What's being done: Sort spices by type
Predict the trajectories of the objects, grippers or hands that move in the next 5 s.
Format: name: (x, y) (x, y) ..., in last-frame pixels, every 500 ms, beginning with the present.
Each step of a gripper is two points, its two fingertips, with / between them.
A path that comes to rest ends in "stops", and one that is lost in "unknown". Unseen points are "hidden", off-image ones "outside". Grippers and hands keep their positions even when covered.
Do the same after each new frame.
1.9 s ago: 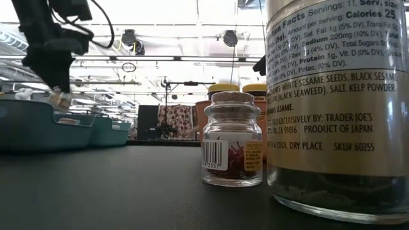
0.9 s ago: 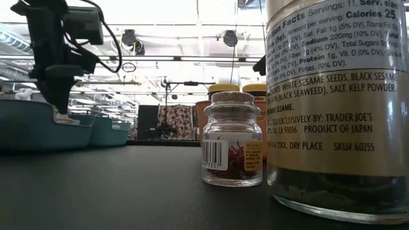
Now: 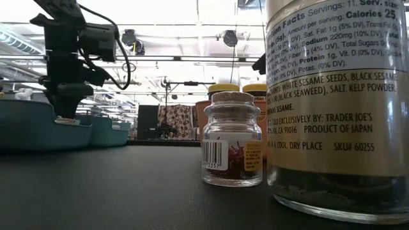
left gripper: (68, 127)/(64, 125) (66, 127)/(64, 124) (81, 115)/(81, 112) (95, 103)/(98, 100) (144, 68)/(141, 54) (193, 50)/(188, 35) (197, 61)/(192, 50) (190, 76)/(185, 72) (182, 92)/(178, 93) (180, 96)/(176, 98) (179, 98)/(176, 99)

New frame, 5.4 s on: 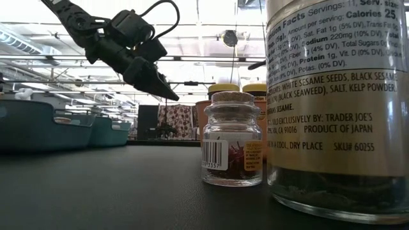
small corked glass spice jar: hidden hidden hidden hidden (208, 82) (183, 110) (175, 134) (176, 139) stops
left gripper: (178, 99)/(176, 99) (175, 98)/(173, 97) (171, 96)/(169, 96) (159, 88)/(158, 87) (147, 77)/(145, 76) (144, 76)/(142, 75) (142, 79)/(141, 78) (143, 80)/(142, 79) (149, 85)/(148, 83) (154, 90)/(154, 86) (162, 104)/(163, 100)
right gripper: outside outside outside outside (205, 81)/(209, 79) (182, 109)/(185, 106) (175, 133)/(177, 129) (180, 129)/(181, 125) (196, 106)/(197, 100) (211, 82)/(213, 76) (231, 67)/(231, 57)

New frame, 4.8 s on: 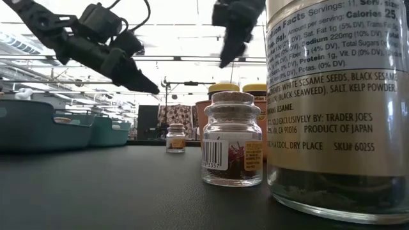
small corked glass spice jar: (176, 138) (176, 138) (176, 138) (176, 138) (176, 138) (176, 138) (170, 133) (134, 104) (90, 86) (56, 101) (50, 104)
left gripper: (158, 93)/(157, 89) (168, 112)/(170, 108) (174, 119)/(176, 115) (175, 120)/(178, 117) (181, 128)/(185, 126) (181, 133)/(185, 131) (175, 127)/(179, 125) (139, 98)/(144, 95) (91, 79)/(103, 75) (57, 93)/(71, 94) (48, 95)/(64, 99)
right gripper: (220, 68)/(222, 61) (244, 56)/(244, 58) (253, 47)/(252, 58) stops

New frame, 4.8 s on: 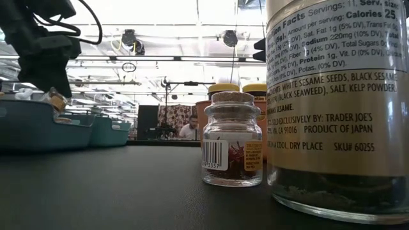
small corked glass spice jar: (54, 103) (44, 105) (48, 114) hidden hidden hidden hidden hidden hidden hidden hidden
left gripper: (54, 95)/(69, 96) (40, 96)/(58, 102) (43, 104)/(60, 108) (45, 116)/(63, 118) (38, 121)/(55, 123) (32, 121)/(54, 124) (38, 114)/(59, 119) (73, 89)/(87, 91) (124, 56)/(127, 50) (176, 33)/(171, 24) (218, 40)/(211, 37)

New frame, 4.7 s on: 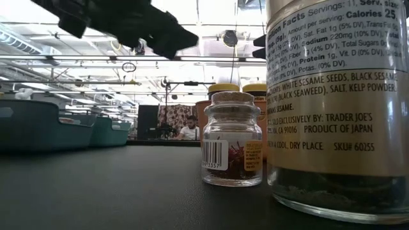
small corked glass spice jar: (232, 140) (232, 140) (232, 140) (232, 140) (232, 140) (232, 140) (229, 140) (223, 133) (207, 95) (142, 28) (90, 58)
left gripper: (197, 42)/(195, 37) (214, 38)/(214, 37) (157, 31)/(204, 37) (212, 40)/(210, 24) (224, 68)/(224, 50) (209, 110)/(245, 102) (219, 111)/(263, 115) (225, 108)/(259, 113) (209, 72)/(238, 80) (140, 13)/(164, 21) (91, 47)/(105, 52)
right gripper: (253, 42)/(252, 54) (257, 40)/(255, 54) (259, 54)/(263, 66) (257, 39)/(258, 52) (257, 32)/(257, 46) (258, 30)/(257, 45) (258, 29)/(257, 45) (258, 30)/(257, 45) (258, 30)/(257, 46) (258, 33)/(257, 48) (259, 36)/(258, 51)

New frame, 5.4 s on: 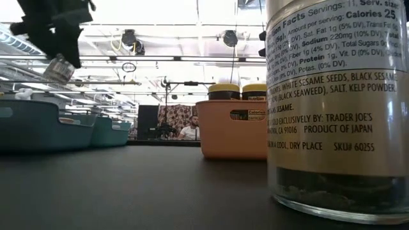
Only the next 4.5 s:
small corked glass spice jar: (61, 68) (47, 100) (45, 108) hidden hidden hidden hidden hidden hidden hidden
left gripper: (61, 57)/(79, 66) (45, 88)/(66, 95) (45, 96)/(66, 104) (47, 106)/(67, 113) (49, 113)/(68, 120) (46, 114)/(68, 121) (68, 99)/(86, 105) (96, 81)/(109, 85) (145, 62)/(152, 60) (204, 44)/(207, 31)
right gripper: (259, 36)/(258, 52) (261, 46)/(268, 59) (263, 45)/(269, 59) (263, 44)/(270, 59) (263, 44)/(270, 59) (263, 44)/(270, 59) (262, 41)/(265, 57) (260, 37)/(259, 55) (257, 42)/(256, 58) (259, 54)/(267, 67)

